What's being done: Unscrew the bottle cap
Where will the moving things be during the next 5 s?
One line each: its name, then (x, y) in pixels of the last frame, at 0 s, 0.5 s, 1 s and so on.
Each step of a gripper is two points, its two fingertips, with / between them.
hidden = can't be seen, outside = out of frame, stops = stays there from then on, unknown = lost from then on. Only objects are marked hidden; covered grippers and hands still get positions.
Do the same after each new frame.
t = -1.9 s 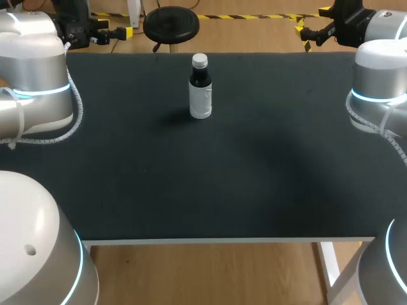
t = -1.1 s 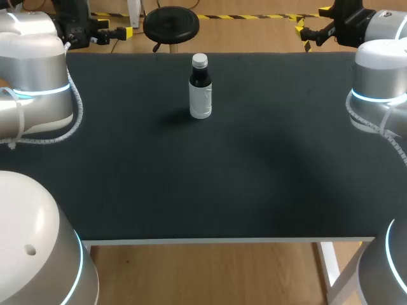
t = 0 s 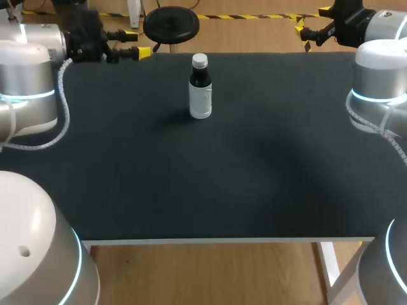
robot's left gripper: (140, 36)/(150, 48) (153, 47)/(160, 61) (155, 47)/(162, 61) (169, 52)/(173, 68) (183, 60)/(185, 76) (189, 59)/(189, 76) (196, 60)/(195, 77) (203, 61)/(201, 78) (206, 61)/(203, 78) (206, 65)/(205, 73) (205, 64)/(204, 72)

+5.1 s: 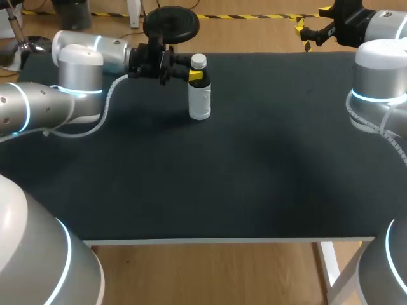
robot's right gripper: (295, 28)/(316, 12) (295, 28)/(316, 12) (295, 28)/(316, 12) (287, 32)/(303, 17) (275, 47)/(284, 31) (257, 58)/(264, 42) (257, 55)/(264, 39) (239, 58)/(245, 41) (220, 60)/(228, 43) (204, 62)/(215, 44) (195, 64)/(208, 47)

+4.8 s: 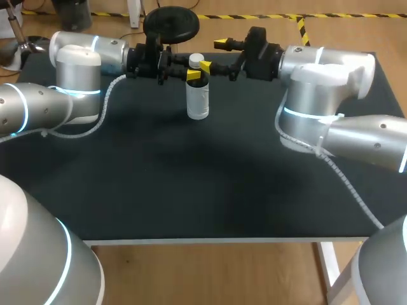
robot's right gripper: (198, 62)/(211, 44) (188, 64)/(203, 48) (183, 66)/(198, 51) (182, 67)/(198, 52) (181, 64)/(196, 51) (185, 59)/(193, 52) (182, 63)/(196, 51) (179, 62)/(197, 47) (185, 57)/(193, 50) stops

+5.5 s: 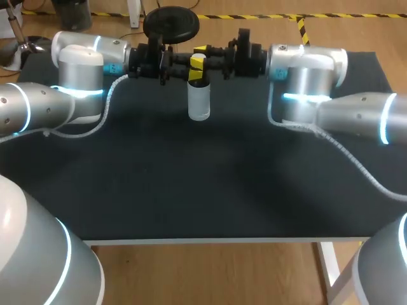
robot's right gripper: (189, 60)/(191, 52) (188, 63)/(186, 55) (190, 65)/(185, 57) (190, 66)/(184, 60) (188, 65)/(182, 57) (188, 65)/(180, 56) (196, 64)/(183, 48) (208, 61)/(193, 46) (205, 58)/(193, 43) stops

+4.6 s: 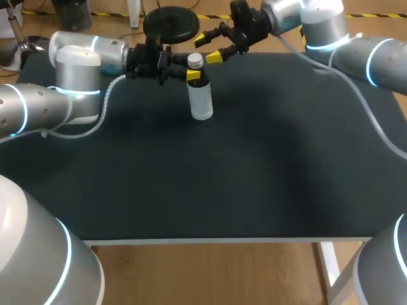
robot's right gripper: (205, 59)/(194, 46) (202, 58)/(196, 44) (198, 60)/(198, 44) (191, 60)/(200, 43) (187, 60)/(202, 44) (183, 61)/(200, 46) (185, 57)/(193, 49) (184, 57)/(191, 51) (186, 58)/(189, 51) (188, 60)/(188, 52) (188, 62)/(184, 55)

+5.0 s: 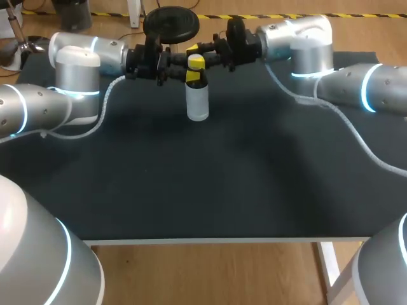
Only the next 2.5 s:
white bottle cap: (196, 60) (195, 61) (196, 58) (204, 53) (226, 57) (253, 79)
robot's right gripper: (188, 62)/(184, 55) (189, 63)/(183, 56) (190, 63)/(184, 55) (195, 52)/(188, 45) (227, 56)/(220, 50) (255, 84)/(249, 78)

